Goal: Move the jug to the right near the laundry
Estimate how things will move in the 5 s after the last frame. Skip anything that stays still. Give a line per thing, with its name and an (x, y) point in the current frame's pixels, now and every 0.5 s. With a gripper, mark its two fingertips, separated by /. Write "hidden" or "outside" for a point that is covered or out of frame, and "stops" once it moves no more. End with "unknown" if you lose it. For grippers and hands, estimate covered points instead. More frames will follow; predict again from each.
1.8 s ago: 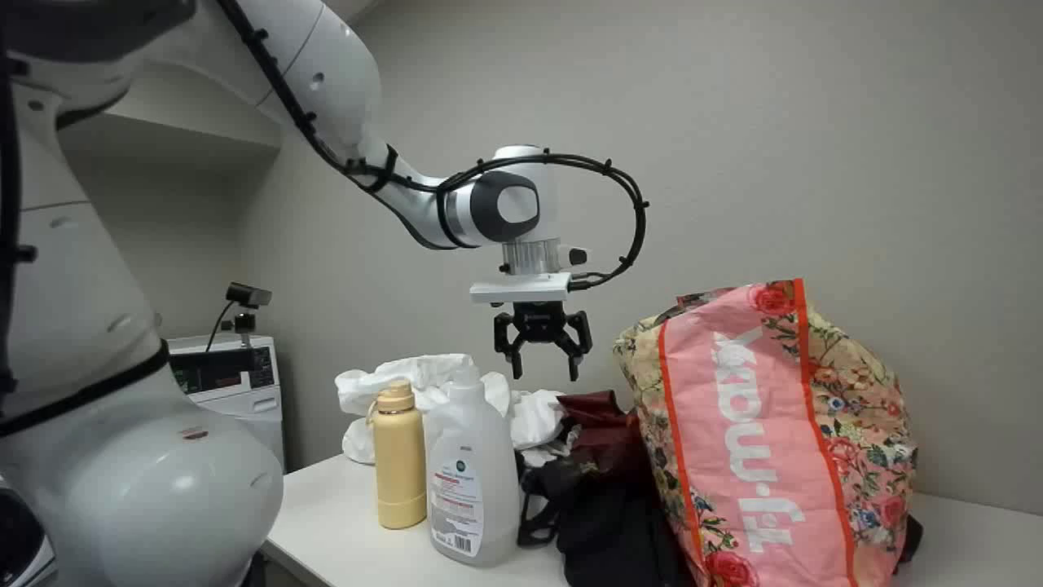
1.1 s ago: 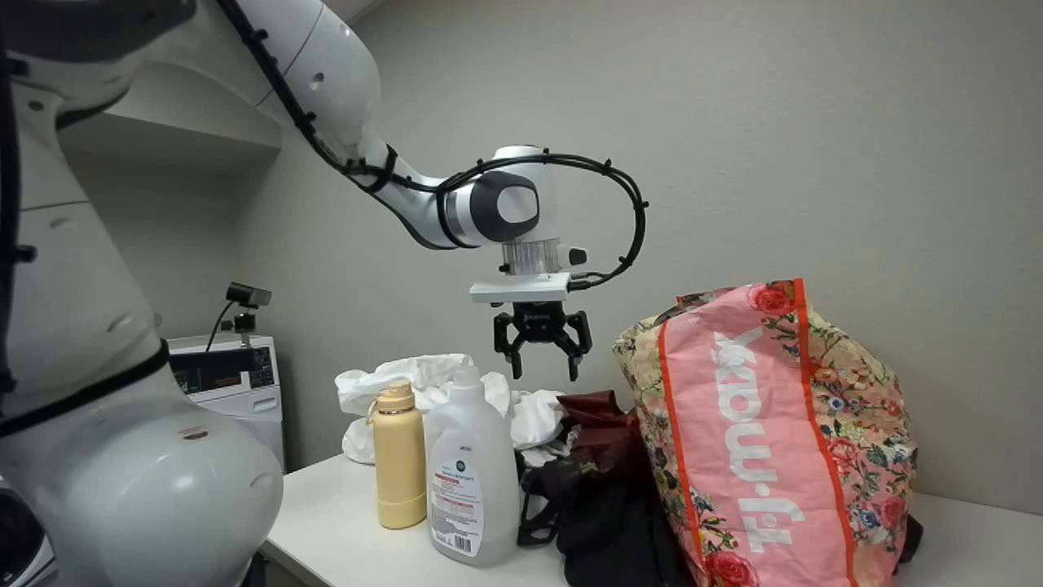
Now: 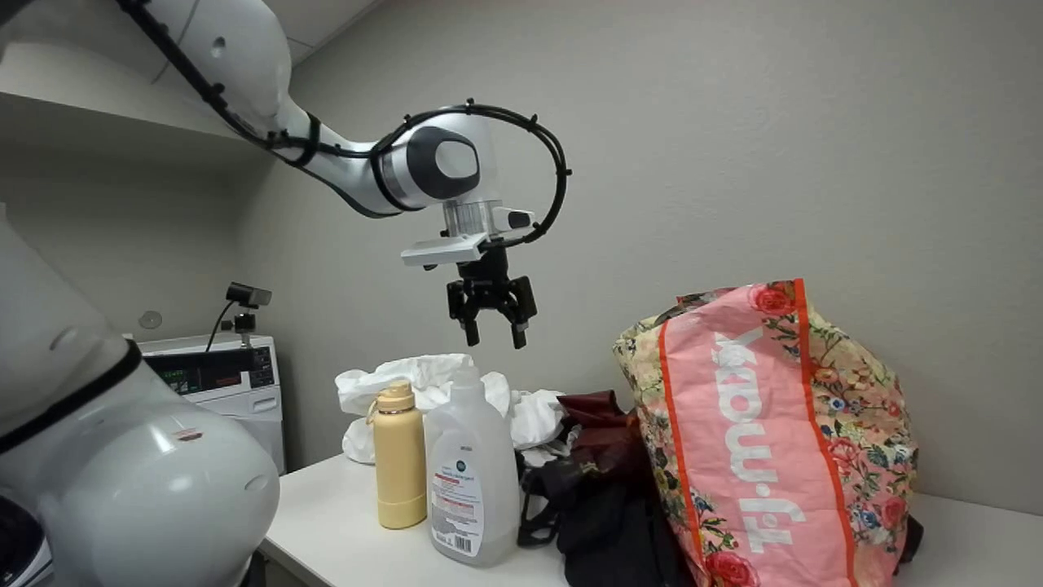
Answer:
gripper: (520, 346)/(477, 344) (451, 372)/(411, 361) (399, 400)/(364, 381) (385, 428)/(361, 408) (388, 433)/(367, 413) (375, 432)/(364, 413) (361, 418)/(368, 399) (369, 411)/(387, 392) (375, 409)/(398, 389) (396, 399)/(419, 379) (397, 402)/(423, 381)

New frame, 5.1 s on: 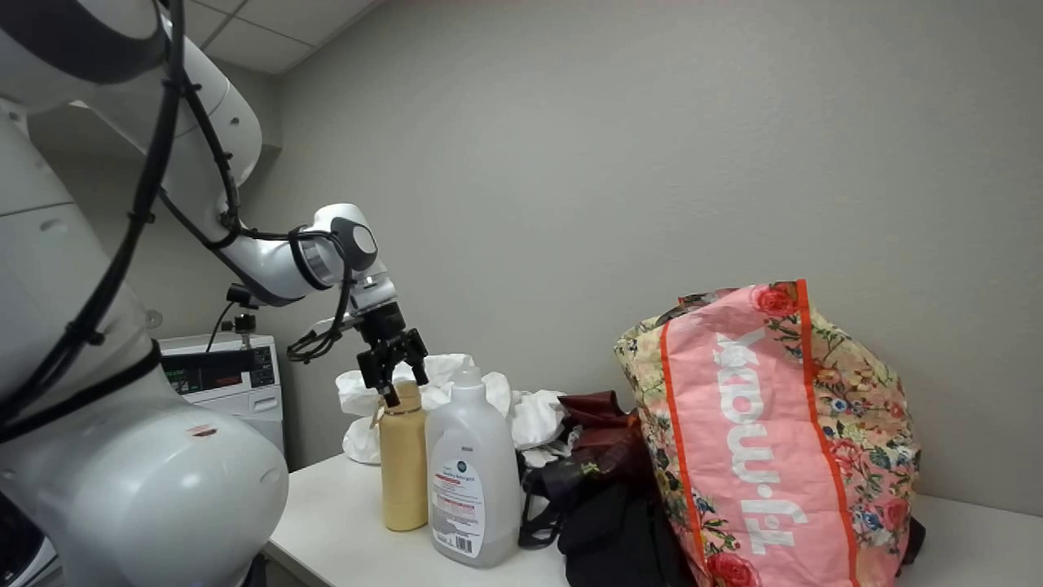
translucent detergent jug: (471, 474) (471, 474) (471, 474) (472, 474) (475, 474) (475, 476) (463, 479) (455, 478) (481, 464) (514, 447) (552, 425)
gripper: (397, 403)/(423, 382) (401, 413)/(425, 394) (408, 414)/(431, 395) (421, 424)/(444, 405) (430, 427)/(454, 408) (440, 433)/(461, 418) (450, 436)/(463, 426) (457, 438)/(468, 430) (483, 430)/(492, 424) (518, 411)/(519, 411) (549, 382)/(550, 382)

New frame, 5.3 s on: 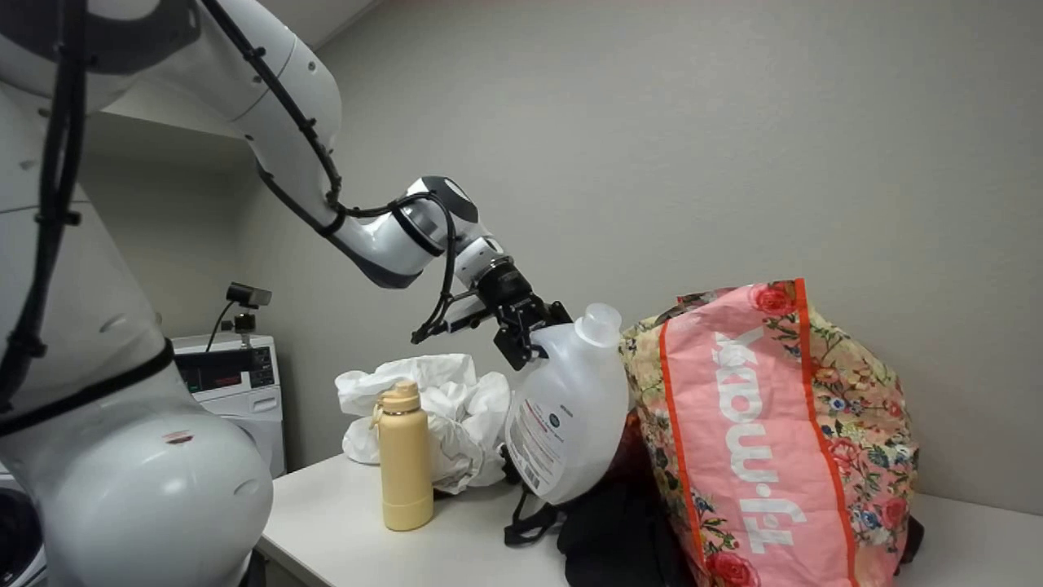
translucent detergent jug: (567, 409) (568, 416) (567, 421) (568, 421) (637, 405) (706, 390) (787, 383) (851, 413) (885, 449) (907, 479) (922, 507)
pink floral laundry bag: (769, 437) (769, 437) (769, 437) (770, 437) (782, 436) (795, 436) (823, 435) (843, 438) (851, 441) stops
gripper: (565, 367)/(566, 367) (581, 371)/(582, 370) (567, 374)/(567, 374) (567, 377)/(567, 376) (610, 397)/(610, 397) (698, 341)/(698, 341) (773, 329)/(774, 329) (831, 354)/(831, 354) (859, 385)/(859, 384) (880, 414)/(880, 413) (893, 445)/(894, 444)

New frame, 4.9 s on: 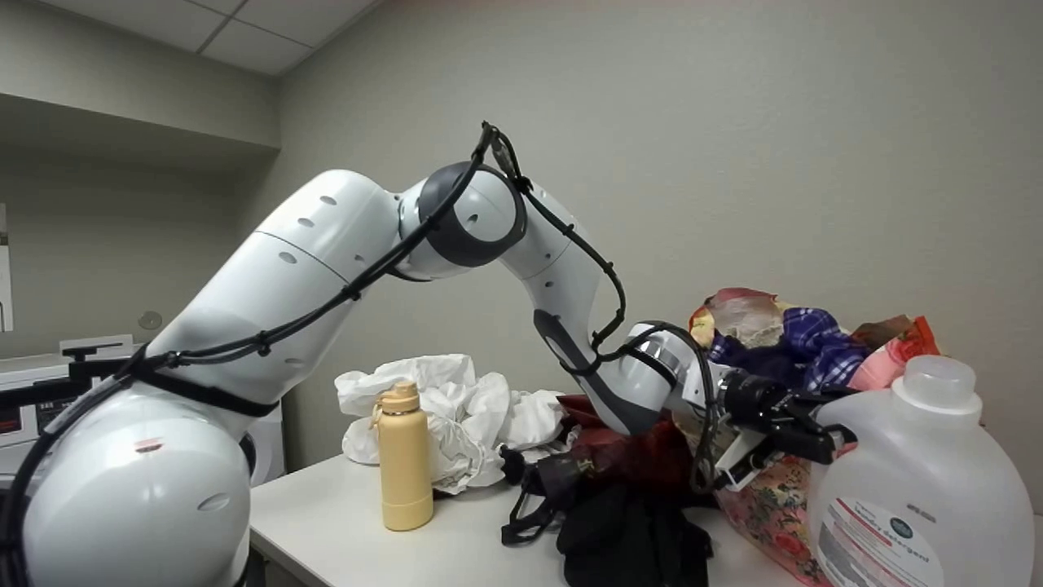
translucent detergent jug: (921, 501) (926, 525) (908, 548) (865, 558) (876, 558) (915, 546) (950, 511) (960, 517) (961, 538) (961, 557) (957, 553)
pink floral laundry bag: (854, 447) (853, 450) (851, 450) (850, 450) (849, 450) (848, 449) (845, 447) (841, 447) (836, 447) stops
gripper: (890, 437)/(890, 436) (902, 466)/(902, 466) (895, 484)/(908, 472) (870, 492)/(908, 459) (870, 493)/(907, 462) (895, 487)/(908, 476) (919, 459)/(919, 457) (927, 446)/(927, 445) (922, 485)/(923, 469) (898, 513)/(900, 490) (883, 508)/(883, 489)

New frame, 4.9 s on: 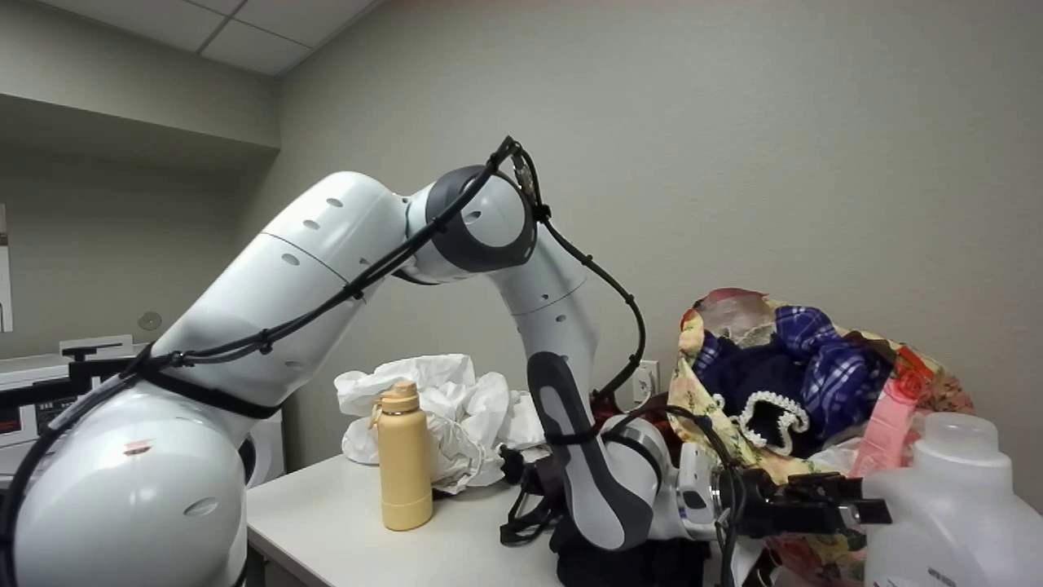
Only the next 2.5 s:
gripper: (886, 512)/(887, 492) (873, 496)/(875, 478) (853, 454)/(859, 444) (842, 416)/(849, 402) (799, 358)/(816, 340) (731, 327)/(763, 303)

